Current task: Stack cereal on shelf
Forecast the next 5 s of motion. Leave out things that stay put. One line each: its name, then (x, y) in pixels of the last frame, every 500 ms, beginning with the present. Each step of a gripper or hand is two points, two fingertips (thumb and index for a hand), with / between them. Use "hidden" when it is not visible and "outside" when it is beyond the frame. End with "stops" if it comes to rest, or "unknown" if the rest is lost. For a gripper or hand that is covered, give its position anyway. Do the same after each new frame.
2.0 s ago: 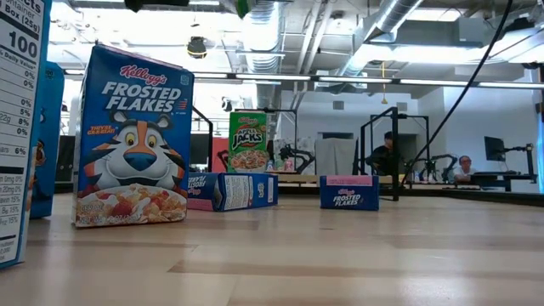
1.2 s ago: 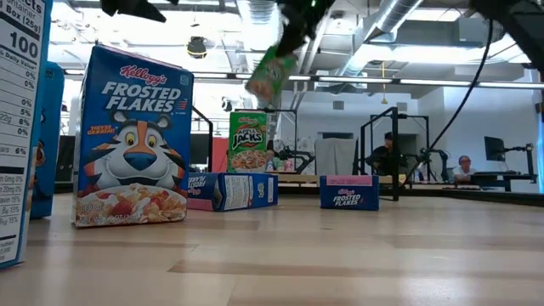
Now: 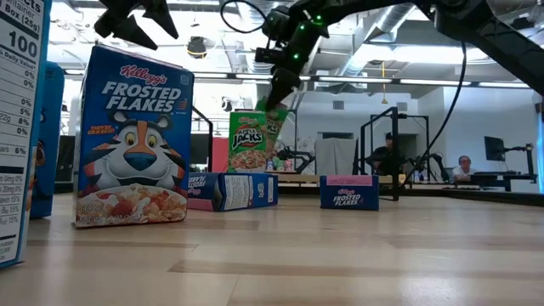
green Apple Jacks cereal box: (265, 127) (259, 143) (262, 143) (261, 146) hidden hidden hidden hidden hidden hidden hidden
robot's left gripper: (161, 46)/(179, 36) (160, 47)/(179, 37) (160, 47)/(179, 37) (160, 47)/(179, 37) (160, 47)/(179, 37) (160, 47)/(179, 37) (161, 49)/(180, 39) (166, 57)/(187, 47) stops
robot's right gripper: (266, 111)/(266, 110) (262, 122)/(261, 121) (264, 124)/(264, 122) (262, 129)/(261, 126) (262, 129)/(262, 126) (262, 116)/(263, 113) (256, 71)/(258, 70) (258, 96)/(259, 96) (258, 122)/(258, 123) (257, 126)/(257, 127) (256, 131)/(256, 131)

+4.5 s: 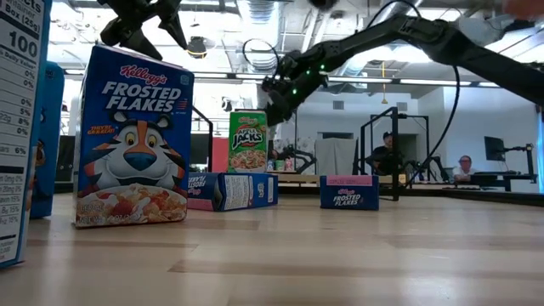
human hand: outside outside (361, 2)/(318, 64) (357, 2)/(312, 63) (344, 7)/(312, 96) (332, 11)/(304, 110) (308, 4)/(283, 102) (269, 0)/(235, 86) (290, 0)/(253, 70) (311, 0)/(273, 65) (338, 0)/(308, 64)
robot's left gripper: (166, 57)/(188, 48) (166, 58)/(188, 47) (166, 58)/(188, 47) (165, 58)/(188, 47) (165, 58)/(188, 47) (166, 58)/(188, 47) (167, 59)/(189, 46) (168, 61)/(191, 48) (179, 70)/(203, 59) (185, 64)/(208, 52) (207, 74)/(226, 64)
robot's right gripper: (257, 126)/(257, 127) (256, 131)/(256, 131) (257, 140)/(257, 141) (256, 139)/(256, 140) (255, 147)/(255, 147) (251, 151)/(251, 151) (251, 148)/(251, 148) (241, 141)/(241, 141) (246, 138)/(246, 139) (247, 140)/(247, 141) (253, 141)/(253, 142)

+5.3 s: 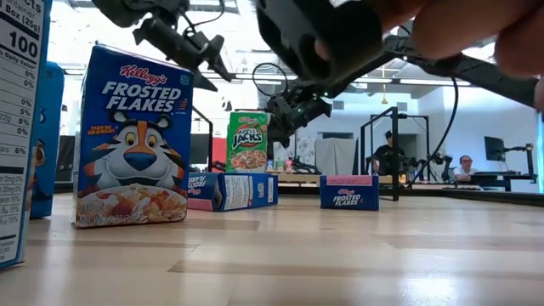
green Apple Jacks cereal box: (244, 148) (244, 148) (245, 148) (248, 148) (251, 148) (252, 148) (251, 147) (251, 147) (254, 147) stops
human hand: (348, 0)/(321, 50) (382, 0)/(358, 53) (400, 0)/(377, 58) (398, 0)/(376, 56) (396, 0)/(374, 54) (398, 0)/(377, 49) (403, 0)/(385, 40) (408, 0)/(392, 32) (422, 0)/(408, 54) (422, 0)/(407, 58) (418, 0)/(402, 55)
robot's left gripper: (220, 88)/(231, 79) (239, 116)/(239, 116) (239, 123)/(239, 123) (239, 126)/(239, 126) (242, 126)/(242, 126) (239, 127)/(239, 127) (239, 128)/(239, 128) (239, 128)/(239, 128) (237, 130)/(237, 130) (235, 131)/(235, 131) (233, 132)/(233, 132)
robot's right gripper: (255, 138)/(255, 139) (261, 139)/(261, 140) (265, 142)/(265, 142) (265, 141)/(265, 142) (263, 141)/(263, 141) (261, 148)/(261, 148) stops

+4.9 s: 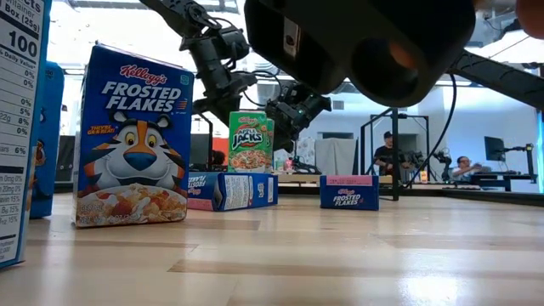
robot's left gripper: (237, 131)/(237, 131) (223, 110)/(223, 110) (219, 86)/(219, 86) (219, 86)/(219, 86) (221, 81)/(221, 81) outside outside outside outside stops
robot's right gripper: (261, 150)/(261, 150) (275, 142)/(275, 143) (280, 155)/(280, 156) (270, 159)/(270, 159) (273, 155)/(273, 155) (296, 84)/(296, 85) (305, 54)/(306, 60) (295, 49)/(296, 57) (288, 41)/(288, 50) stops

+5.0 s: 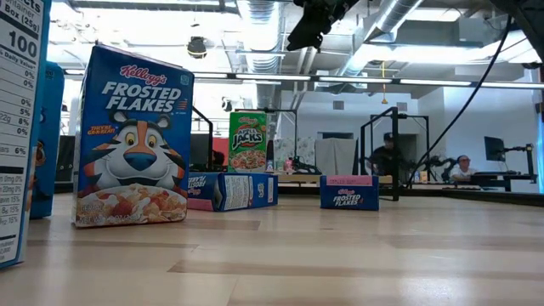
green Apple Jacks cereal box: hidden hidden hidden hidden hidden hidden hidden hidden (152, 21) (208, 25) (231, 25)
blue Rice Krispies cereal box: (39, 140) (39, 140) (39, 140) (39, 140) (39, 140) (39, 140) (39, 140) (66, 142) (87, 143) stops
robot's left gripper: outside outside outside outside outside outside outside outside (120, 0)/outside (191, 17)/(194, 10) (210, 17)/(212, 10)
robot's right gripper: (288, 40)/(287, 49) (288, 40)/(287, 49) (288, 39)/(287, 49) (288, 40)/(287, 49) (288, 39)/(287, 49) (288, 39)/(287, 49) (284, 37)/(283, 46) (282, 36)/(282, 44) (271, 11)/(268, 24) outside/(254, 6) outside

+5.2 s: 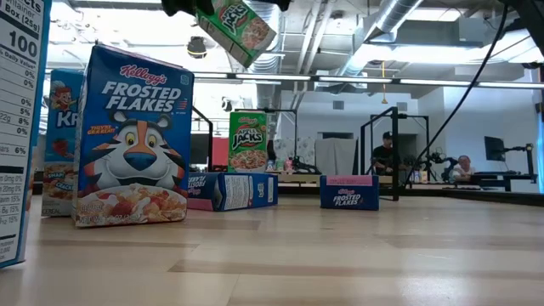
green Apple Jacks cereal box: (235, 25) (240, 32) (240, 34) (240, 36) (240, 37) (241, 44) (243, 50) stops
robot's left gripper: (213, 20)/(214, 14) (220, 25)/(221, 19) (219, 27)/(220, 22) (220, 29)/(221, 24) (220, 28)/(221, 24) (220, 30)/(221, 25) (222, 39)/(222, 35) (222, 38)/(222, 34) (222, 39)/(222, 34) stops
robot's right gripper: outside outside outside outside/(228, 12) (229, 6)/(226, 24) (226, 9)/(225, 26) (228, 12)/(226, 28) (228, 14)/(227, 28) (228, 15)/(227, 28) stops

